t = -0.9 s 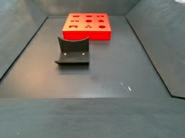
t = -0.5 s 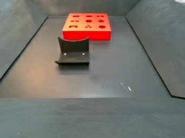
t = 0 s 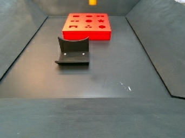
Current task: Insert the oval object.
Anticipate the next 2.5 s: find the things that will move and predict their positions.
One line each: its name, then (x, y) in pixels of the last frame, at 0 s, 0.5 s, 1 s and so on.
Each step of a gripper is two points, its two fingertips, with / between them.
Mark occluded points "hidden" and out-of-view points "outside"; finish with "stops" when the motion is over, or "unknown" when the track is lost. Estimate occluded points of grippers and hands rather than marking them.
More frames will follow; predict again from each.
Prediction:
yellow oval peg: (93, 1) (89, 3) (88, 4) (88, 6) (90, 7) (89, 13)
robot gripper: outside outside outside (84, 2)/(92, 2) (86, 5)/(94, 4) (85, 10)/(93, 10)

